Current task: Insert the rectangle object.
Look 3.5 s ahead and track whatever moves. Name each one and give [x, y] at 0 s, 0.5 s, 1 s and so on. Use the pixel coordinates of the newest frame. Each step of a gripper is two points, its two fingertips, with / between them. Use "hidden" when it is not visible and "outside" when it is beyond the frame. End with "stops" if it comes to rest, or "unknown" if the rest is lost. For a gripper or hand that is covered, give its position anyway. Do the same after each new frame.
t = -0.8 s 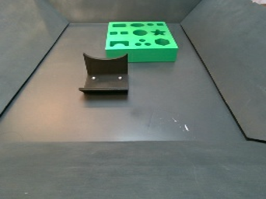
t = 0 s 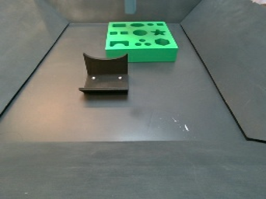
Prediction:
blue rectangular block: [130, 2] [123, 6] [124, 5] [122, 6] [121, 8] [121, 10] [120, 16] [119, 20]
robot gripper: outside [127, 3]/[116, 2] [126, 3]/[117, 2] [123, 5]/[120, 3] [120, 8]/[120, 5] [118, 10]/[122, 7] [116, 15]/[122, 12] [115, 18]/[121, 15]

